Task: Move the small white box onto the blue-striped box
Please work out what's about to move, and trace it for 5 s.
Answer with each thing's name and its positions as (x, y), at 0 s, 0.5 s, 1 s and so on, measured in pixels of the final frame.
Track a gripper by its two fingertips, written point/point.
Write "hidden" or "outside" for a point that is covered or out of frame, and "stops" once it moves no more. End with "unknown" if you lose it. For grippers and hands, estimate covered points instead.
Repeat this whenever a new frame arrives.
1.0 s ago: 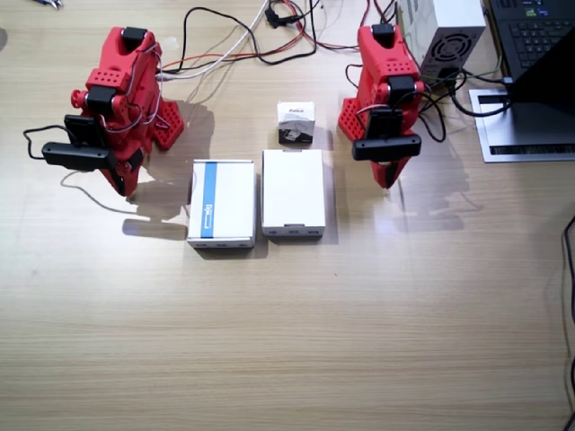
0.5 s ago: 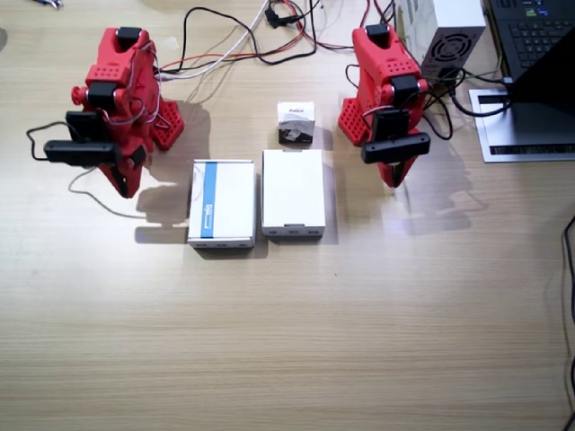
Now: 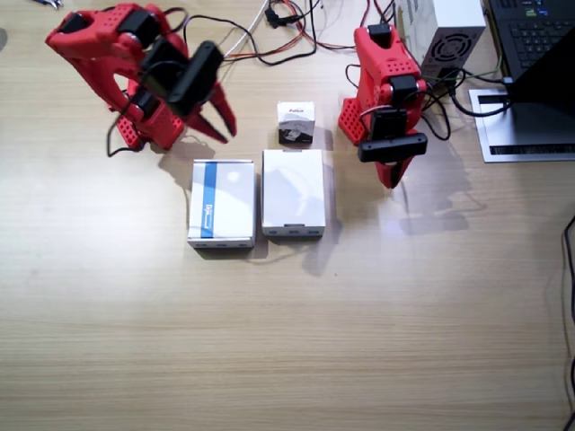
small white box: (296, 122) (296, 122) (296, 122) (296, 122) (294, 114) (299, 171) (303, 177) (303, 177) (303, 178) (275, 177) (247, 175)
robot's left gripper: (393, 190)/(393, 190) (393, 191)/(389, 193) (393, 191)/(388, 194) (393, 191)/(388, 194) (393, 191)/(388, 194) (393, 191)/(387, 194) (406, 176)/(387, 181) (345, 172)/(314, 183) (313, 184)/(286, 193) (297, 190)/(282, 194) (261, 192)/(246, 193)
robot's right gripper: (228, 144)/(233, 139) (277, 115)/(288, 79) (302, 138)/(308, 101) (294, 141)/(300, 120) (294, 122)/(299, 111) (293, 179)/(303, 167) (283, 189)/(311, 167) (149, 195)/(190, 188) (140, 197)/(175, 199) (144, 196)/(144, 196) (141, 196)/(141, 196)

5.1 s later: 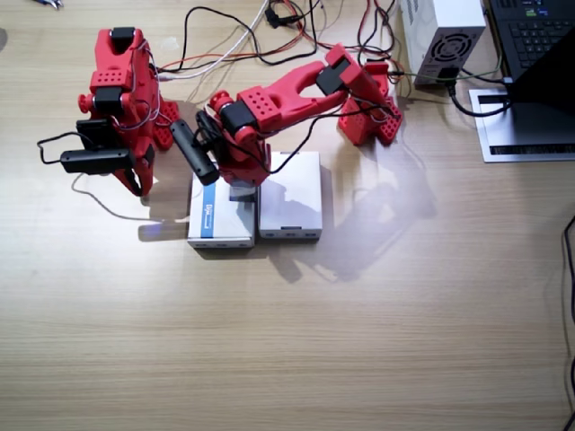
small white box: (242, 175) (233, 176) (224, 177) stops
robot's left gripper: (253, 191)/(238, 191) (231, 196)/(203, 192) (241, 167)/(209, 160) (394, 212)/(394, 212) (388, 193)/(388, 193) stops

